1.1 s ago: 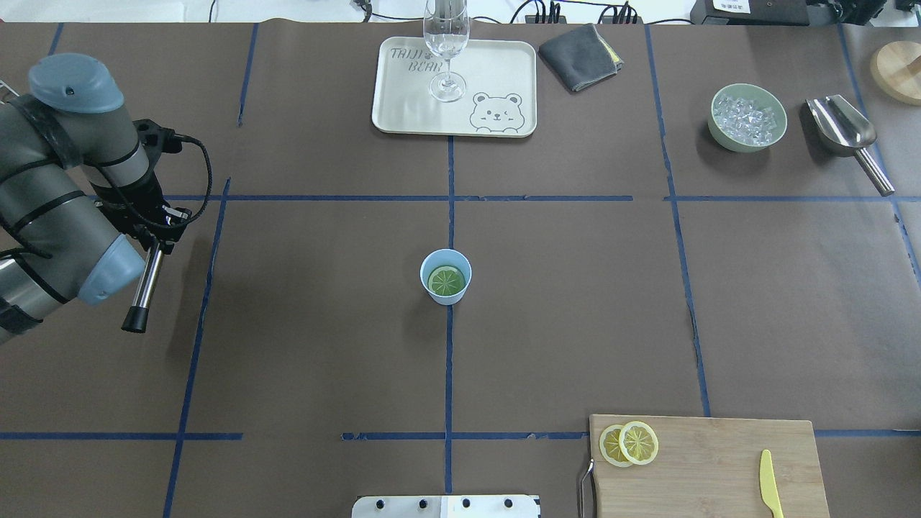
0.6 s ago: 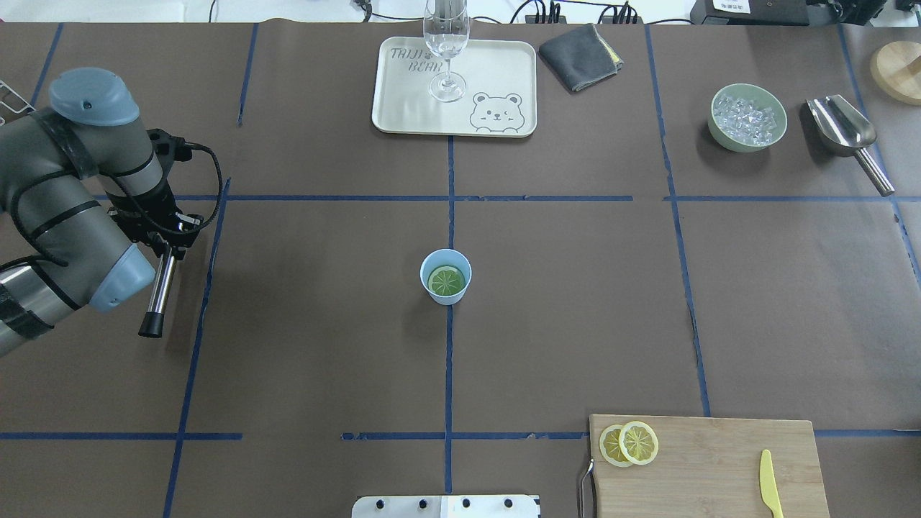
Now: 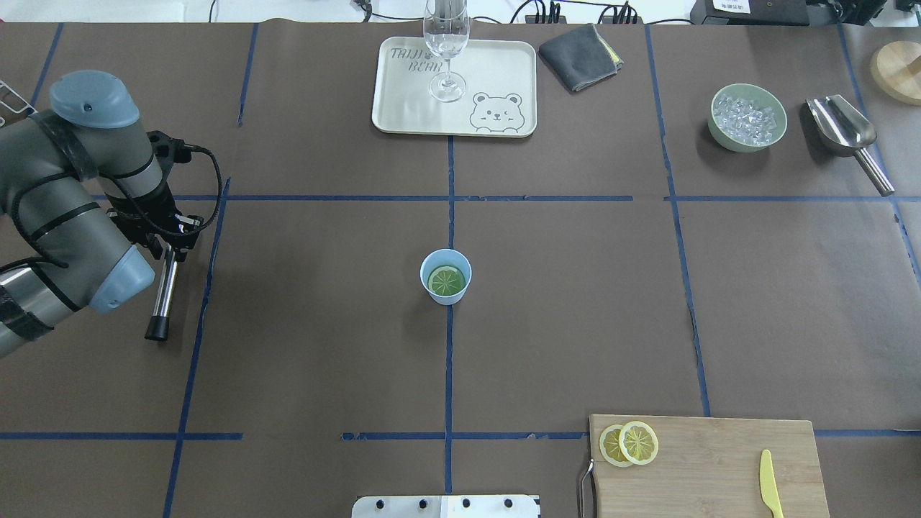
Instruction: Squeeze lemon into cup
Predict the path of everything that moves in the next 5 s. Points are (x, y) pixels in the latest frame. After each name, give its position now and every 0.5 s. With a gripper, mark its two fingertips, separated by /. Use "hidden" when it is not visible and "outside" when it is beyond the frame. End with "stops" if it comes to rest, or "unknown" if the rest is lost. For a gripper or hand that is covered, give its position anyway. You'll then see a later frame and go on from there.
robot's left gripper: (157, 254)/(184, 257) (138, 234)/(194, 239) (55, 132)/(116, 137) outside outside outside outside outside stops

